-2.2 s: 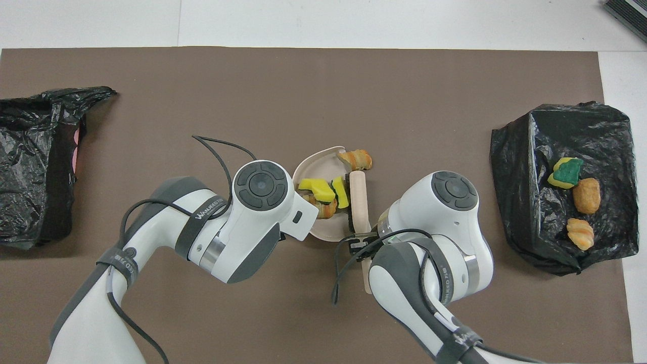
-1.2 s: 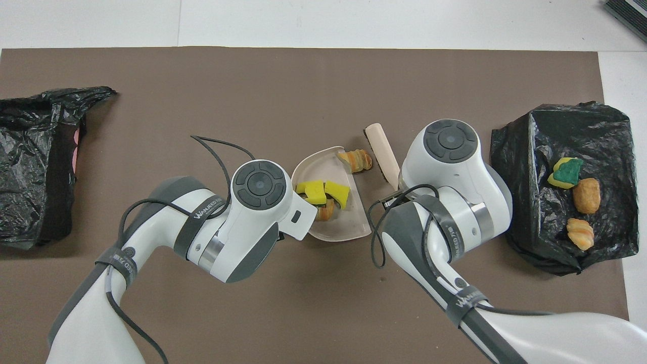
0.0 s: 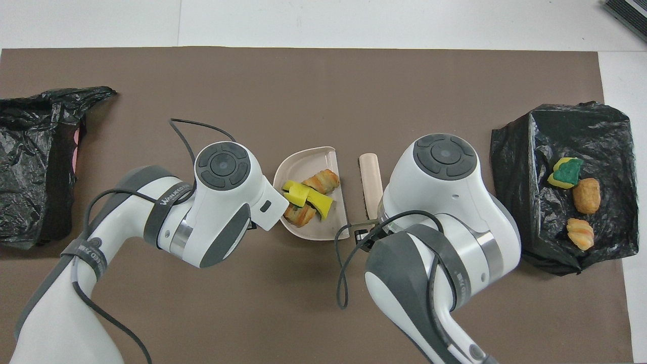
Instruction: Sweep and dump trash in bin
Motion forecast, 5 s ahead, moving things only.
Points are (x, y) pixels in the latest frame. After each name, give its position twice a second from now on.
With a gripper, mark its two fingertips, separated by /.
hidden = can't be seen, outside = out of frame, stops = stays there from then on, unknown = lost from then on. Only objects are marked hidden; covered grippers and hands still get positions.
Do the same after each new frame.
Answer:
beige dustpan: (298, 196) (261, 182) (205, 168) (99, 153) (16, 149) hidden hidden hidden hidden hidden (1, 128)
beige hand brush: (376, 217) (365, 248) (345, 287) (334, 303) stops
striped croissant: (321, 182) (284, 168) (229, 154) (121, 138) (27, 131) (3, 151) (28, 158) (37, 159) stops
striped croissant: (299, 212) (260, 200) (204, 189) (95, 178) (15, 169) hidden (1, 209) hidden hidden hidden hidden
yellow sponge: (295, 192) (255, 180) (197, 168) (85, 156) (4, 146) hidden hidden hidden hidden hidden hidden
yellow sponge: (319, 203) (281, 190) (226, 177) (119, 164) (38, 153) (7, 190) (7, 189) stops
robot's left gripper: (252, 208)/(251, 196) (204, 189)/(202, 176) (82, 184)/(80, 170) outside outside outside outside outside outside outside outside
robot's right gripper: (387, 248)/(376, 250) (364, 294)/(352, 295) (343, 336)/(332, 336) (338, 336)/(327, 336) (340, 335)/(325, 336) (352, 315)/(313, 316) (403, 249)/(361, 244) (468, 212)/(418, 204) (543, 190)/(488, 178) (632, 193)/(573, 183) outside/(599, 187)

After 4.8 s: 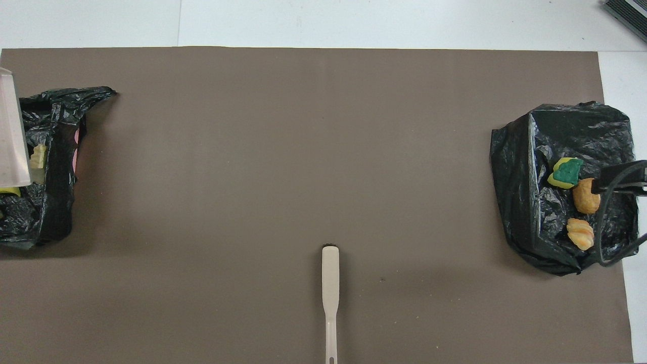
beige dustpan: (0, 131) (40, 118) (131, 100) (246, 107) (315, 127) (335, 142) stops
robot's left gripper: outside (17, 141)/(9, 126) (167, 148)/(155, 140) (279, 164)/(265, 161) (327, 174)/(314, 172) (339, 178)/(327, 177) (339, 172)/(308, 170) (276, 148)/(234, 147) (147, 157)/(93, 150) (59, 178)/outside (51, 175)/outside
robot's right gripper: outside/(598, 186) outside/(598, 187) outside/(598, 190) outside/(597, 192) outside/(593, 192) (644, 190)/(588, 191) (622, 193)/(566, 192) (624, 194)/(567, 192) (633, 193)/(576, 190) (646, 191)/(587, 189) (641, 191)/(582, 190)

